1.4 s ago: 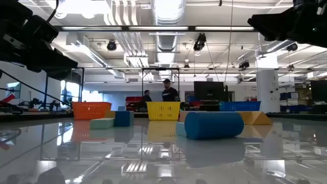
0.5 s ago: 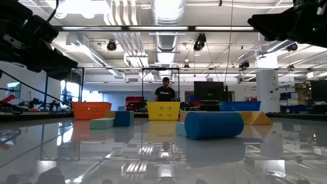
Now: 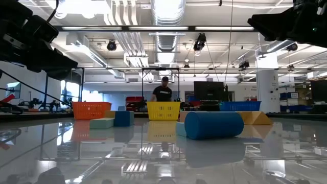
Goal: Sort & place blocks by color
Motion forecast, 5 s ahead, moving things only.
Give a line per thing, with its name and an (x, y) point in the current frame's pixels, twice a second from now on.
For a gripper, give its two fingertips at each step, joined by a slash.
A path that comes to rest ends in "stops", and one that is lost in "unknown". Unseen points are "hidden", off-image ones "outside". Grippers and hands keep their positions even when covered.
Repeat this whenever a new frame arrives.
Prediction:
robot's left gripper: (73, 71)/(73, 71) (73, 71)/(73, 71) (73, 71)/(73, 71) (73, 71)/(73, 71) (73, 71)/(73, 71) (73, 71)/(73, 71) (73, 71)/(73, 71) (73, 71)/(73, 71) (82, 36)/(82, 36) outside outside
robot's right gripper: (248, 25)/(244, 27) (248, 25)/(244, 27) (248, 25)/(244, 27) (248, 25)/(244, 27) (248, 25)/(244, 27) (248, 25)/(244, 27) (248, 25)/(244, 27) (248, 25)/(244, 27) (249, 22)/(244, 30) (249, 22)/(244, 30) (253, 7)/(247, 16)

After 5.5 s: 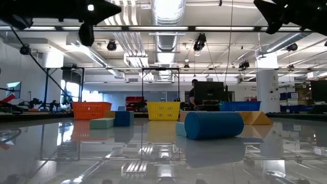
small orange cube: (111, 117) (111, 117) (111, 117) (111, 117) (111, 117) (111, 117) (111, 117) (110, 115) (109, 113) (108, 95) (101, 90)
robot's left gripper: (121, 11)/(121, 11) (140, 44)/(140, 44) (109, 68)/(109, 68) (109, 80)/(109, 80) (110, 84)/(120, 84) (102, 101)/(118, 101) (102, 107)/(118, 106) (104, 112)/(118, 111) (107, 111)/(115, 111) (106, 88)/(113, 88) (98, 76)/(103, 77)

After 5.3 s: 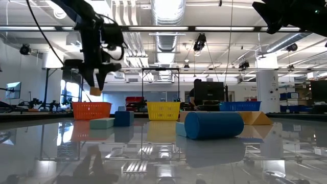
robot's left gripper: (93, 88)/(98, 89) (92, 101)/(98, 102) (92, 100)/(101, 102) (110, 78)/(118, 78) (119, 64)/(123, 63) (124, 51)/(125, 55) (114, 51)/(116, 54) (105, 48)/(106, 48) stops
robot's right gripper: (250, 2)/(246, 9) (249, 4)/(246, 11) (249, 4)/(246, 11) (249, 4)/(246, 11) (246, 6)/(242, 17) (228, 1)/(225, 14) (198, 19)/(200, 32) (208, 62)/(217, 68) (236, 95)/(246, 94) (227, 102)/(238, 100) (227, 112)/(238, 109)

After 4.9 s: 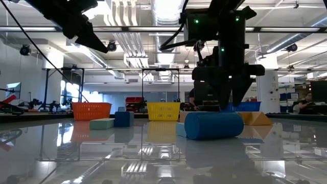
green triangular block: hidden hidden hidden (205, 105) (171, 86) hidden hidden hidden hidden hidden hidden
robot's left gripper: (105, 49)/(106, 50) (105, 49)/(106, 50) (105, 49)/(106, 50) (105, 49)/(106, 50) (105, 49)/(106, 50) (105, 49)/(106, 50) (105, 49)/(106, 50) (105, 49)/(106, 50) (112, 53)/(114, 51) (112, 84)/(120, 79) (120, 87)/(131, 84)
robot's right gripper: (226, 109)/(236, 106) (219, 118)/(230, 115) (219, 118)/(225, 117) (201, 99)/(207, 99) (168, 78)/(173, 80) (158, 94)/(164, 94) (157, 91)/(164, 92) (159, 77)/(165, 78) (180, 74)/(182, 75) (201, 62)/(201, 60) (211, 41)/(212, 40)

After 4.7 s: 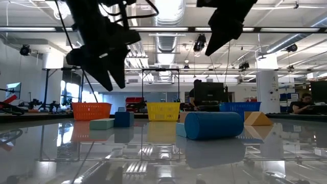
blue cube: (124, 119) (124, 119) (124, 119) (124, 119) (124, 118) (136, 94) (164, 42) (184, 1) hidden hidden hidden
robot's left gripper: (110, 87)/(120, 84) (119, 91)/(131, 89) (116, 99)/(132, 96) (119, 119)/(135, 120) (123, 119)/(133, 119) (131, 103)/(139, 102) (183, 26)/(187, 19) outside outside outside outside
robot's right gripper: (209, 53)/(209, 52) (213, 28)/(214, 29) (222, 23)/(223, 24) (220, 20)/(220, 21) (219, 20)/(220, 21) (220, 20)/(220, 21) (219, 7)/(218, 9) outside outside outside outside

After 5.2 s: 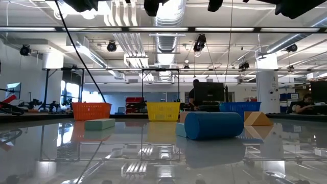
blue cube: hidden (191, 10) (210, 46) (234, 91) hidden hidden hidden hidden hidden hidden hidden
flat green rectangular block: (100, 124) (100, 124) (100, 124) (100, 124) (100, 124) (100, 124) (100, 124) (100, 124) (97, 124) (94, 124) (122, 102)
robot's left gripper: outside (186, 4)/outside (149, 32)/(155, 29) (142, 35)/(149, 32) (142, 36)/(148, 33) (130, 54)/(139, 48) (97, 92)/(111, 88) (96, 104)/(114, 106) (91, 118)/(110, 121) (99, 120)/(108, 122) (125, 100)/(132, 100)
robot's right gripper: outside outside (207, 41)/(211, 42) (225, 87)/(230, 86) (229, 102)/(236, 100) (223, 83)/(231, 82) (219, 57)/(225, 58) (219, 59)/(224, 60) (220, 60)/(225, 61) stops

